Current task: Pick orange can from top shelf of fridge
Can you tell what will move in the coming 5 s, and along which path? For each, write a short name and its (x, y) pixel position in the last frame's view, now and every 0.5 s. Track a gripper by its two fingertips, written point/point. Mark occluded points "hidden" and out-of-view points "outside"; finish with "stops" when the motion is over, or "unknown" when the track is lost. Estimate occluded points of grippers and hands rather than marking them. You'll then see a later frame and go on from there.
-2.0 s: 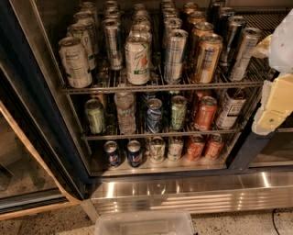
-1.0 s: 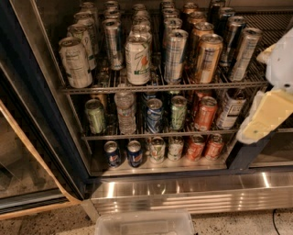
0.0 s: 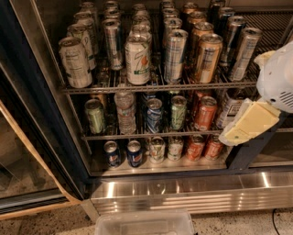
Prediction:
robot gripper: (223, 140)/(255, 60) (216, 134)/(263, 58) (210, 129)/(270, 56) (203, 122)/(274, 54) (195, 114)/(272, 52) (182, 106)/(261, 54) (170, 98)/(250, 56) (166, 94)/(243, 60) (161, 90)/(236, 64) (166, 85)/(224, 66) (171, 84)/(217, 67)

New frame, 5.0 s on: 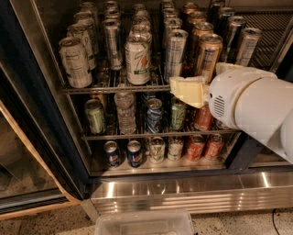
robot gripper: (171, 84)/(217, 67) (179, 80)/(207, 70) (182, 79)/(203, 70) (183, 79)/(202, 72) (182, 82)/(202, 75) (179, 84)/(201, 76) (175, 85)/(202, 75) (176, 81)/(209, 71) (178, 70)/(213, 63) (181, 68)/(215, 62) (184, 72)/(219, 67)

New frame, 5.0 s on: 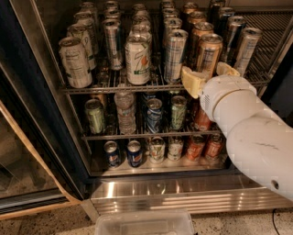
robot gripper: (184, 72)/(219, 67) (180, 71)/(216, 65) (180, 70)/(216, 64) (180, 70)/(216, 64) (180, 69)/(217, 63) (182, 69)/(219, 64) (184, 69)/(220, 64) (184, 67)/(220, 61) (187, 64)/(223, 57) (188, 64)/(224, 57) (190, 64)/(224, 58)

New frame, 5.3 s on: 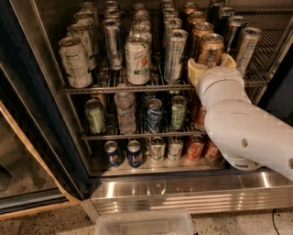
orange can: (208, 58) (208, 58) (208, 58) (208, 58) (207, 58) (209, 55) (212, 48) (216, 44) (221, 49) (218, 64) (218, 72)
robot gripper: (190, 64)/(224, 58) (191, 61)/(225, 56) (191, 60)/(225, 56) (191, 60)/(224, 55) (191, 60)/(223, 55) (194, 57)/(226, 52) (195, 51)/(229, 45) (198, 47)/(235, 41) (201, 52)/(239, 45) (198, 67)/(236, 59) (199, 75)/(237, 66)

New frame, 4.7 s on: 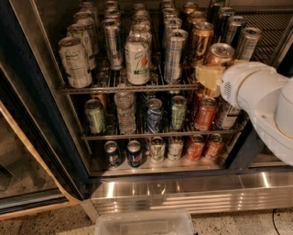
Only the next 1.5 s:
orange can: (217, 70) (223, 70) (240, 64) (252, 62)
robot gripper: (197, 72)/(235, 64) (203, 73)/(242, 63) (218, 68)/(262, 58) (229, 66)/(276, 56)

